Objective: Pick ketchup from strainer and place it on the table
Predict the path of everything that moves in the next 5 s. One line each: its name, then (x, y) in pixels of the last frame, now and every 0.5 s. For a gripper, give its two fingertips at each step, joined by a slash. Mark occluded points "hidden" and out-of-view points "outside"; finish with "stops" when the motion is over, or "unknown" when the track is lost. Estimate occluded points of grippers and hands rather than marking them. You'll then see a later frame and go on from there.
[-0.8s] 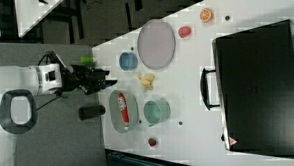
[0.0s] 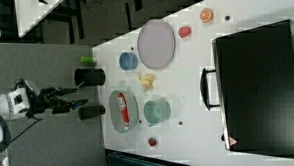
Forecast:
red ketchup bottle: (124, 110) (124, 110) (124, 110) (124, 110) (124, 110) (121, 109) (118, 106) (115, 93) (112, 80) (114, 71) (133, 78)
robot gripper: (88, 101)/(77, 90) (86, 112)/(77, 107) (93, 116)/(86, 114) (108, 114)/(101, 112) (123, 112)/(116, 111) (127, 110)/(118, 110) (126, 106)/(114, 106) (124, 95)/(112, 94) (122, 83)/(109, 82) (124, 75)/(111, 74) (142, 82)/(130, 80)

